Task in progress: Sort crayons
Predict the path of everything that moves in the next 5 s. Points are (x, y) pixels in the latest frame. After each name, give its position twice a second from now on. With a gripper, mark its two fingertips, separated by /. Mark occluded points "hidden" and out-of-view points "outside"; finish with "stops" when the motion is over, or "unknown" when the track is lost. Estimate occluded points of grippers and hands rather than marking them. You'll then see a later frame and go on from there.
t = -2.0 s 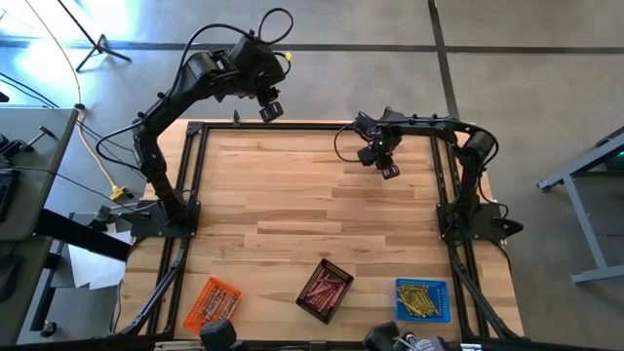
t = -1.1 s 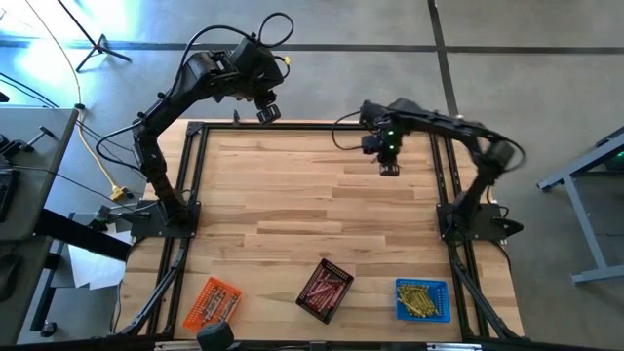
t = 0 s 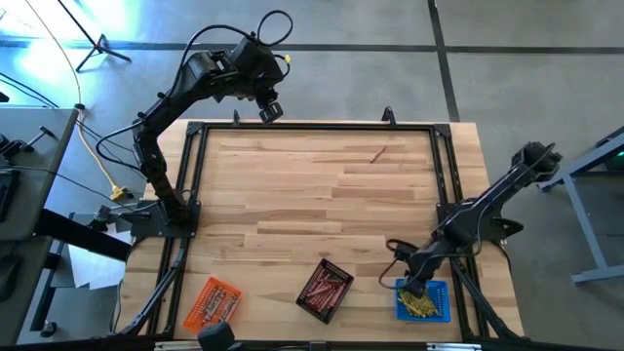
robot's left gripper: (272, 86)/(275, 93) (272, 87)/(275, 93) (272, 86)/(276, 92) (272, 86)/(276, 92) (290, 88)/(293, 95) (319, 119)/(321, 124) (321, 114)/(323, 120) (317, 110)/(319, 115) (312, 105)/(315, 110) stops
robot's right gripper: (405, 289)/(405, 288) (414, 297)/(416, 294) (390, 270)/(391, 266) (375, 196)/(376, 191) (373, 175)/(375, 171) (396, 180)/(399, 177) (380, 166)/(379, 161) (376, 158)/(374, 154) (378, 159)/(376, 155) (378, 164)/(376, 160) (379, 164)/(378, 163)

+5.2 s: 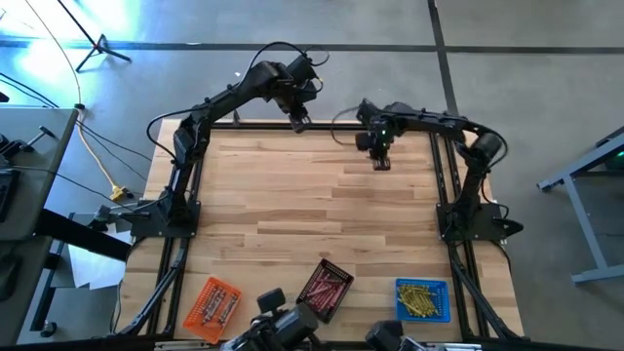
robot's left gripper: (300, 111)/(303, 116) (277, 111)/(280, 116) (275, 108)/(279, 113) (280, 112)/(284, 116) (284, 135)/(289, 139) (288, 141)/(292, 146) (283, 130)/(286, 135) (274, 116)/(277, 121) (281, 110)/(284, 115) (287, 107)/(291, 111) (294, 102)/(298, 106)
robot's right gripper: (374, 161)/(374, 160) (356, 198)/(356, 198) (332, 251)/(332, 251) (332, 305)/(332, 305) (323, 296)/(322, 295) (317, 284)/(315, 278) (319, 264)/(319, 259) (332, 239)/(332, 235) (360, 199)/(361, 195) (369, 196)/(370, 193) (373, 204)/(374, 200)

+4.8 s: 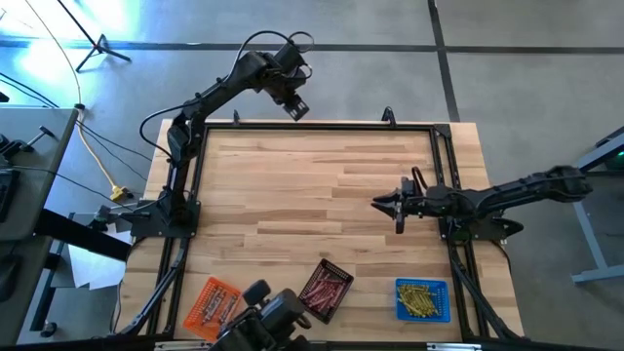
robot's left gripper: (291, 103)/(295, 107) (297, 104)/(300, 108) (301, 109)/(305, 113) (303, 111)/(307, 115) (302, 111)/(306, 115) (303, 110)/(306, 114) (316, 112)/(319, 117) (311, 140)/(313, 144) (278, 152)/(280, 157) (251, 160)/(254, 164) (241, 163)/(244, 166)
robot's right gripper: (371, 204)/(372, 200) (375, 204)/(376, 200) (384, 191)/(384, 187) (393, 187)/(394, 184) stops

